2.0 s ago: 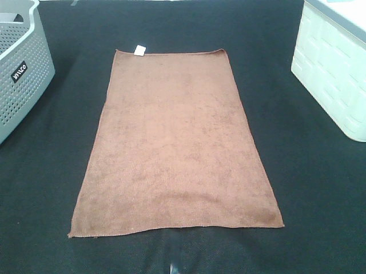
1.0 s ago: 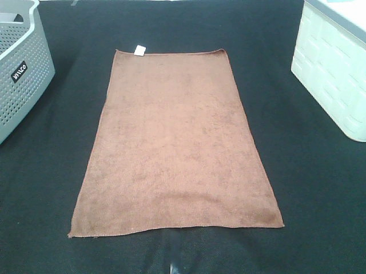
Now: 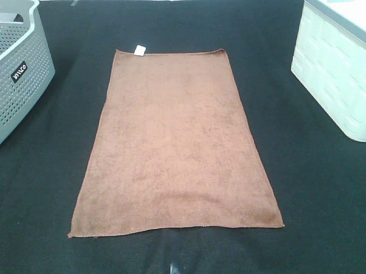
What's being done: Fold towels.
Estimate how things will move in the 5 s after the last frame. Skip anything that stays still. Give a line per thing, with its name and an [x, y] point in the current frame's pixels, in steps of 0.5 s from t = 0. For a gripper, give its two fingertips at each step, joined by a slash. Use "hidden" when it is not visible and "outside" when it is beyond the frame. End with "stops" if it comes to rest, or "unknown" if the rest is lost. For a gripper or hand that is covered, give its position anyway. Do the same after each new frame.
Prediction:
left gripper: outside outside outside outside outside outside [45, 160]/[5, 183] [71, 175]/[34, 197] [91, 193]/[59, 214] [116, 196]/[87, 213] [101, 211]/[95, 216]
right gripper: outside outside outside outside outside outside [322, 195]/[361, 207] [291, 196]/[331, 206] [264, 197]/[300, 209] [236, 197]/[267, 205] [248, 203]/[255, 206]

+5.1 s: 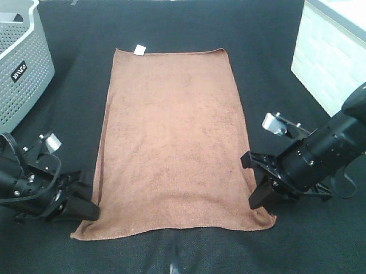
brown towel: [173, 148] [171, 165] [169, 182] [170, 152] [170, 122] [170, 95] [170, 100] [170, 103] stops
left gripper: [99, 213]/[96, 217] [81, 231]/[78, 235] [63, 250]/[60, 254] [80, 182]/[77, 185] [97, 114]/[95, 117] [113, 51]/[111, 54] [117, 64]/[112, 67] [128, 61]/[101, 70] [122, 76]/[94, 87] [117, 92]/[87, 105] [112, 105]/[84, 119]
right gripper: [250, 204]/[254, 207] [263, 226]/[266, 229] [276, 248]/[279, 252] [260, 183]/[263, 186] [244, 117]/[247, 119] [229, 56]/[231, 58] [225, 65]/[231, 67] [217, 65]/[244, 70] [220, 79]/[248, 85] [223, 93]/[253, 101] [226, 105]/[254, 114]

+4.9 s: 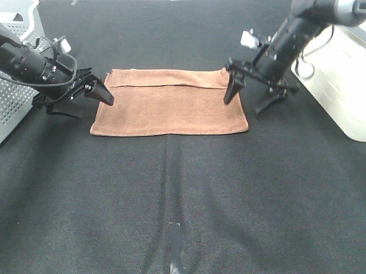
brown towel: [170, 103] [170, 103] [170, 103] [169, 107] [168, 114] [166, 107] [165, 103] [165, 103] [163, 104] [160, 103] [156, 102]
left gripper: [113, 103]/[81, 118] [112, 111]/[91, 121] [111, 119]/[101, 124] [106, 128]/[103, 130] [94, 126]/[92, 128] [93, 104]/[90, 105] [96, 91]/[94, 93] [107, 89]/[88, 96] [109, 89]/[83, 99] [103, 90]/[87, 96] [97, 91]/[92, 94]
right gripper: [225, 103]/[256, 112] [227, 110]/[248, 117] [229, 118]/[239, 122] [233, 127]/[236, 129] [238, 127]/[241, 128] [235, 101]/[238, 103] [230, 92]/[233, 94] [222, 88]/[240, 94] [217, 84]/[248, 93] stops

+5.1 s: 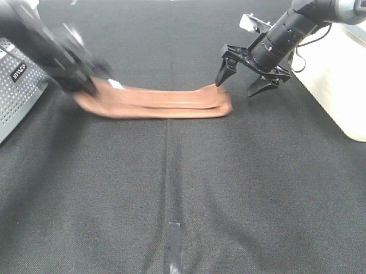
brown towel: [156, 102] [152, 97] [173, 98] [180, 102] [180, 102] [182, 102] stops
left gripper: [95, 91]/[93, 93] [113, 68]/[110, 70] [174, 68]/[163, 74] [185, 49]/[154, 67] [130, 22]/[100, 39] [128, 23]/[98, 40] [125, 26]/[95, 42] [121, 36]/[91, 48] outside outside outside
right gripper: [217, 84]/[249, 95] [219, 73]/[252, 84] [221, 57]/[255, 69] [210, 56]/[243, 71] [157, 59]/[187, 79] [171, 73]/[199, 90] [186, 80]/[212, 94] [200, 69]/[229, 80] [228, 50]/[264, 58] [265, 46]/[308, 51] [311, 86]/[363, 92]

